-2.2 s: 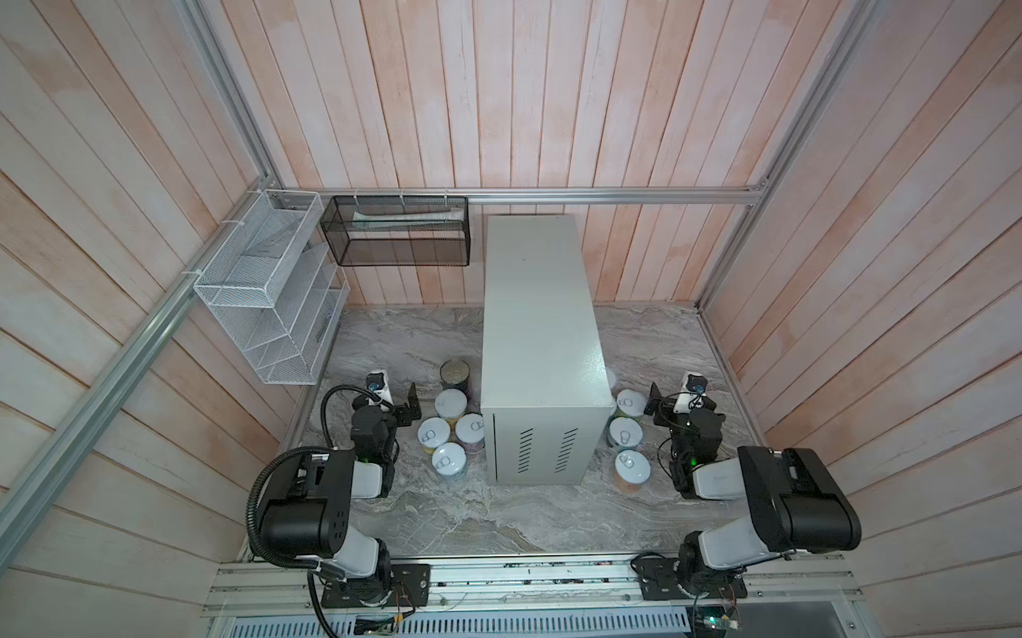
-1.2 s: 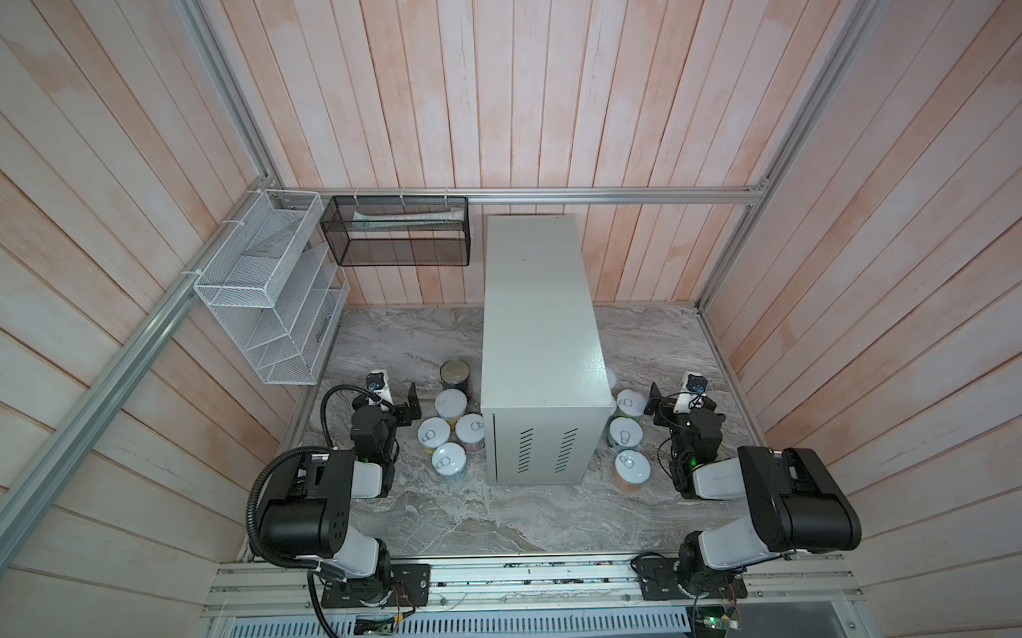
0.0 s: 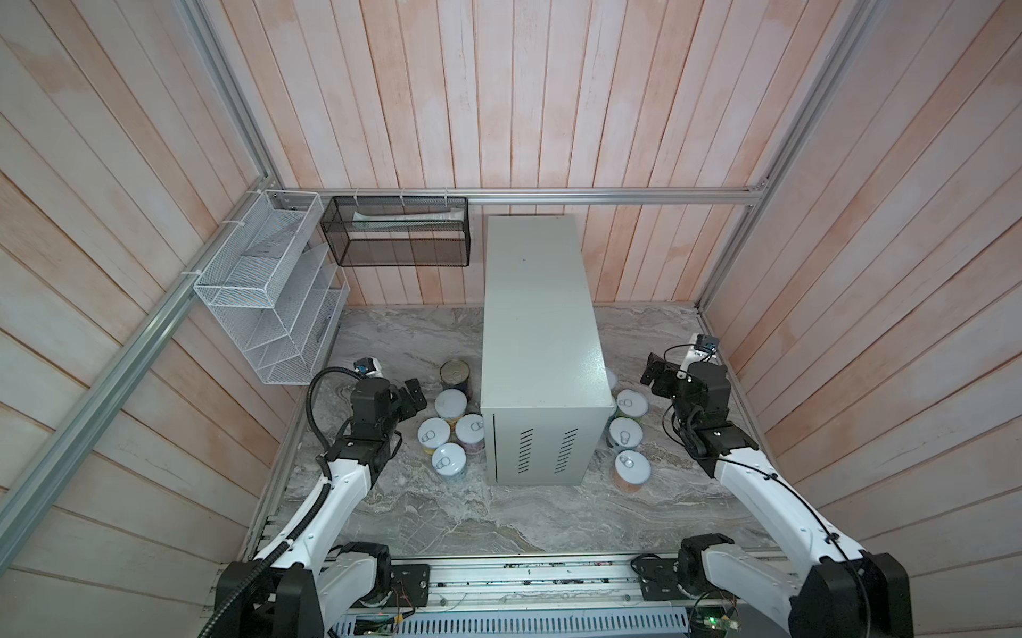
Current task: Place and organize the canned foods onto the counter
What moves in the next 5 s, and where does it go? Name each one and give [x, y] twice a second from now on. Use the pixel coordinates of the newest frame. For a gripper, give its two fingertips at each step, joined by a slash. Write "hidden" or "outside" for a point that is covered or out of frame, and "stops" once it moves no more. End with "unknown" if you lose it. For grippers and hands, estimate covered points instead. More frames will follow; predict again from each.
light blue can with white lid: [450, 463] hidden hidden hidden hidden hidden hidden hidden hidden hidden [482, 252]
robot's left gripper: [380, 396]/[417, 382] [425, 434]/[464, 425] [435, 466]/[475, 456] [427, 469]/[467, 457] [432, 467]/[468, 456] [432, 468]/[466, 457] [433, 466]/[462, 457] [429, 455]/[460, 445] [388, 395]/[422, 384] [402, 280]/[439, 277] [469, 255]/[504, 258]
robot's right gripper: [652, 355]/[693, 366] [649, 370]/[684, 384] [640, 379]/[676, 394] [633, 379]/[668, 394] [631, 378]/[663, 391] [628, 384]/[659, 398] [628, 387]/[658, 400] [628, 388]/[657, 401] [630, 379]/[660, 392] [635, 362]/[665, 374] [640, 338]/[674, 348]

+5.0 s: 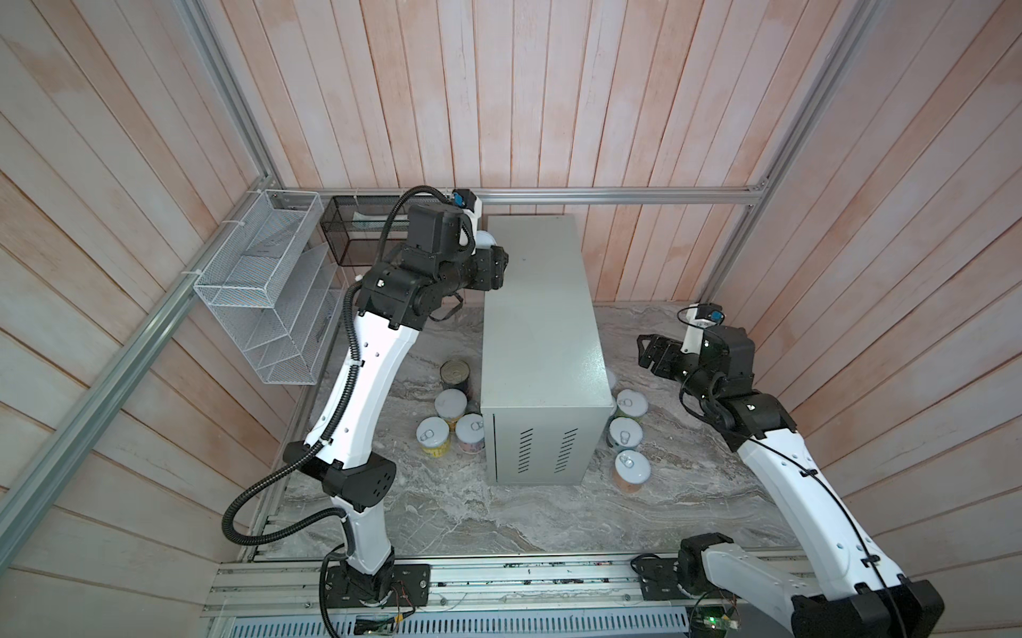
light blue can with white lid: [482, 252] [516, 274] [523, 281] [527, 286] [527, 286] [526, 284] [528, 271] [530, 254] [534, 240] [544, 227] [547, 223]
robot's left gripper: [469, 255]/[504, 258] [503, 275]/[535, 281] [512, 271]/[553, 281] [510, 267]/[554, 277] [478, 256]/[524, 264] [429, 287]/[469, 285] [434, 291]/[472, 290] [440, 297]/[477, 296] [442, 298]/[478, 297] stops
robot's right gripper: [640, 338]/[674, 348] [634, 313]/[668, 319] [598, 313]/[634, 314] [584, 306]/[618, 303] [544, 310]/[577, 301] [519, 301]/[551, 292] [522, 284]/[548, 278] [522, 266]/[551, 261] [521, 246]/[547, 243] [542, 239]/[568, 238] [532, 238]/[564, 236]

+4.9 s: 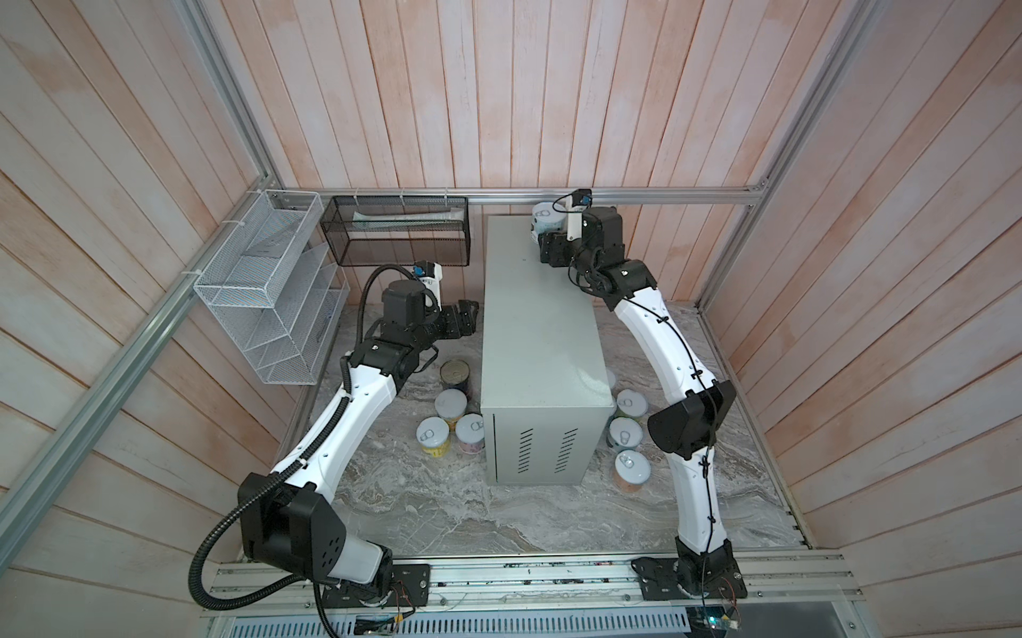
robot's left gripper: [443, 307]/[477, 306] [440, 310]/[474, 308] [440, 311]/[474, 308] [443, 311]/[476, 309] [443, 315]/[476, 313] [436, 325]/[473, 322] [422, 349]/[460, 345] [419, 412]/[458, 406] [412, 439]/[451, 429] stops
robot's right gripper: [537, 236]/[567, 235] [534, 232]/[566, 231] [542, 228]/[573, 228] [546, 225]/[577, 225] [539, 228]/[569, 225] [541, 238]/[572, 233] [605, 246]/[647, 247] [656, 328]/[695, 340] [645, 348]/[677, 360] [641, 352]/[670, 364] [638, 352]/[666, 364]

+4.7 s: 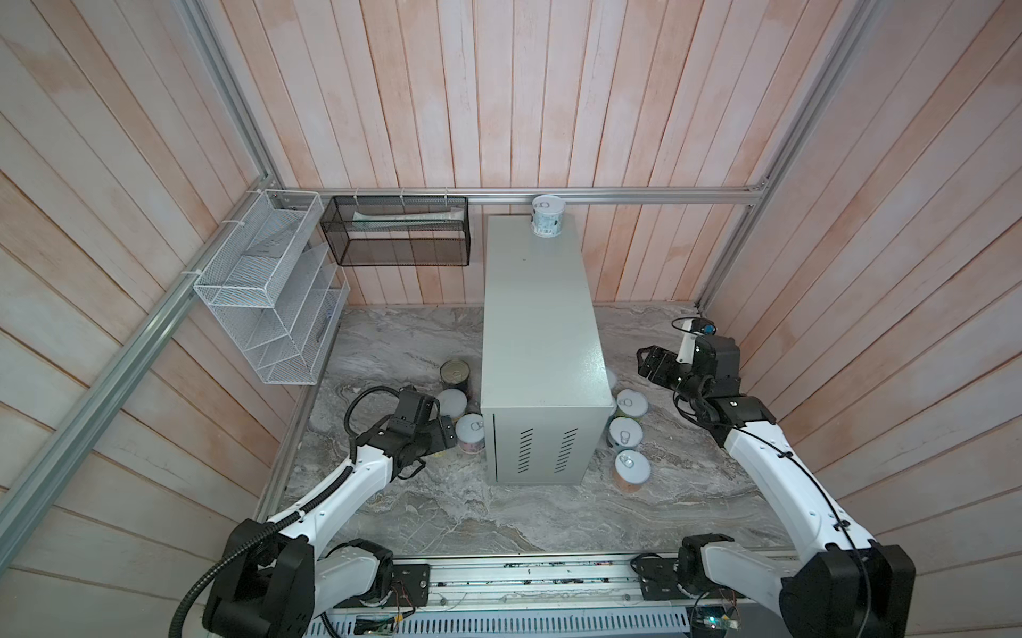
yellow can with white lid: [434, 435] [434, 435] [434, 435] [434, 435] [434, 434] [431, 415] [427, 385] [422, 354] [445, 306] [485, 276] [514, 286]
robot's left gripper: [412, 442]/[450, 431] [416, 442]/[450, 431] [417, 441]/[448, 430] [413, 444]/[448, 432] [413, 443]/[440, 434] [409, 447]/[437, 439] [409, 417]/[440, 412] [406, 377]/[440, 376] [410, 311]/[447, 312] [472, 282]/[507, 290] [493, 293]/[526, 302]
robot's right gripper: [639, 352]/[668, 363] [637, 355]/[665, 366] [636, 357]/[663, 369] [633, 357]/[659, 368] [631, 356]/[658, 367] [629, 358]/[655, 369] [631, 357]/[657, 369] [633, 349]/[659, 360] [637, 336]/[664, 346] [649, 317]/[677, 327] [646, 307]/[675, 316]

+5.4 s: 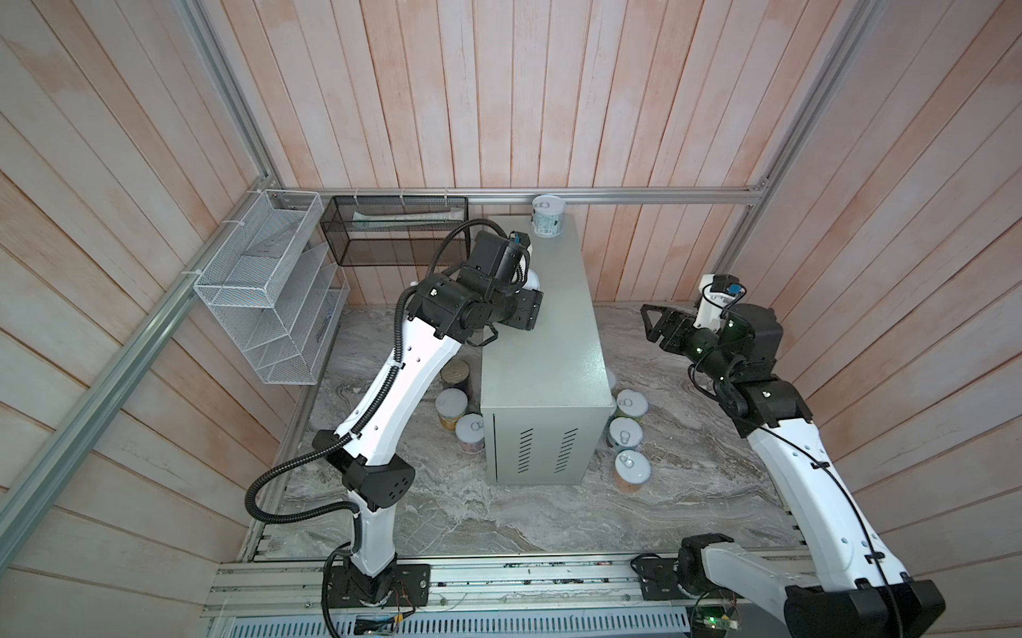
yellow can with white lid: [524, 290] [526, 294] [525, 295] [524, 287] [522, 270] [520, 253] [517, 241] [518, 235] stops
robot's left gripper: [503, 295]/[536, 306] [500, 286]/[546, 300] [500, 298]/[538, 310] [505, 295]/[534, 304] [502, 274]/[531, 281] [502, 256]/[529, 262] [499, 243]/[526, 248] [500, 237]/[530, 243] [500, 237]/[529, 242] [497, 233]/[528, 238] [495, 230]/[527, 235]
robot's right gripper: [643, 307]/[672, 316] [640, 308]/[669, 317] [636, 308]/[665, 317] [631, 308]/[659, 317] [627, 304]/[655, 312] [626, 298]/[654, 306] [623, 297]/[652, 305] [618, 294]/[647, 302] stops

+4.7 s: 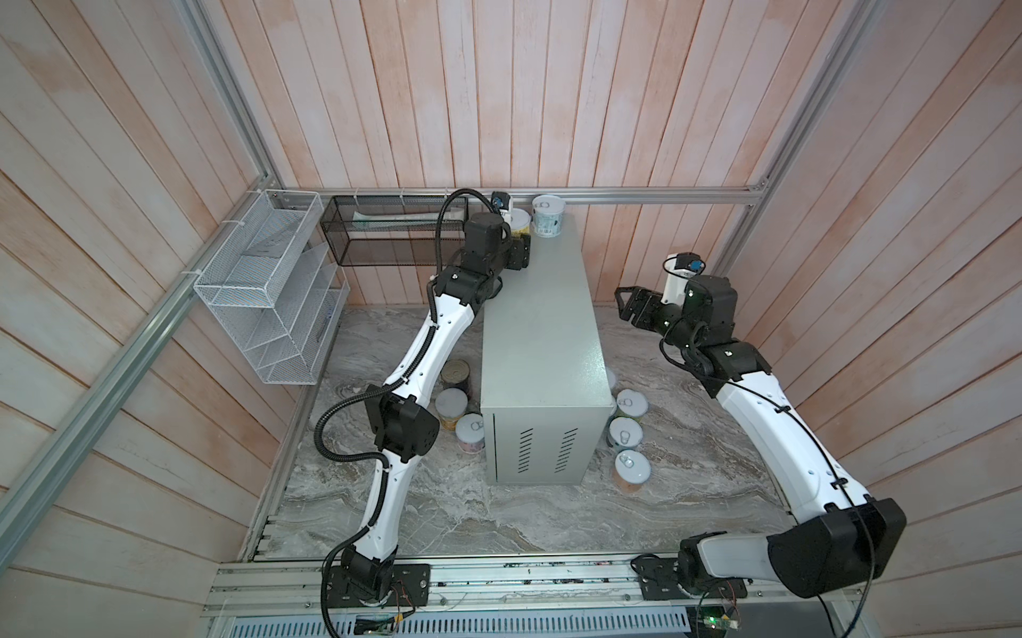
robot's left gripper: [496, 232]/[527, 236] [494, 232]/[531, 238] [502, 242]/[529, 248] [500, 239]/[526, 244] [496, 233]/[523, 237] [495, 229]/[524, 232] [493, 227]/[527, 231] [495, 236]/[535, 244] [468, 245]/[515, 255] [410, 354]/[458, 356] [430, 417]/[473, 417]
robot's right gripper: [617, 291]/[645, 299] [613, 291]/[642, 298] [616, 288]/[644, 295] [616, 290]/[645, 297] [614, 291]/[643, 299] [613, 292]/[641, 300] [612, 292]/[640, 300] [615, 296]/[644, 303] [631, 311]/[663, 319] [629, 363]/[665, 373] [624, 410]/[655, 423]

